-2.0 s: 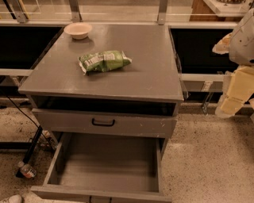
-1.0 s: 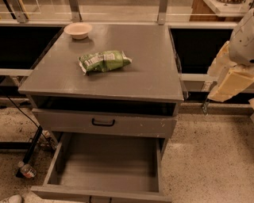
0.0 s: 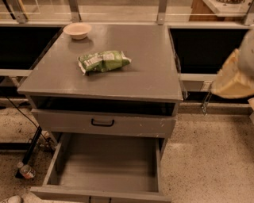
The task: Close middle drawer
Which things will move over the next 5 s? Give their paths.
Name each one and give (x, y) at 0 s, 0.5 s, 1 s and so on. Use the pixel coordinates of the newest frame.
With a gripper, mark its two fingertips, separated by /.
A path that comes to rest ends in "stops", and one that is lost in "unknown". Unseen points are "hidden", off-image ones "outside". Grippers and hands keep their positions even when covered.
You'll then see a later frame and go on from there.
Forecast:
robot gripper: (211, 87)/(213, 92) (208, 126)/(210, 130) (200, 171)/(204, 176) (199, 176)/(202, 181) (196, 190)/(198, 195) (195, 200)/(198, 201) outside outside outside outside outside

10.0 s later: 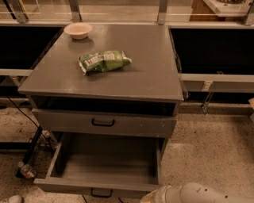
gray drawer with black handle: (107, 164) (108, 158) (108, 158) (108, 157) (108, 154) (108, 152) (108, 149) (109, 147) (109, 144) (109, 142) (109, 142)
robot gripper: (141, 199)/(141, 201) (134, 192)/(134, 195) (134, 192)/(134, 196) (132, 188)/(133, 192) (130, 183)/(130, 187) (128, 179)/(128, 182) (126, 175)/(127, 178) (123, 171)/(124, 174) (120, 167)/(121, 170) (118, 163)/(119, 166) (118, 163)/(118, 166)

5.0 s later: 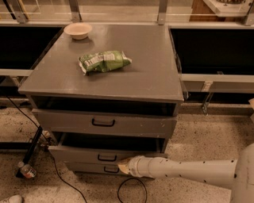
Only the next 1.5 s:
gray drawer with black handle: (109, 142) (110, 138) stops
robot gripper: (118, 163)/(118, 166) (116, 157)/(116, 160) (116, 156)/(117, 159) (118, 158)/(119, 161)

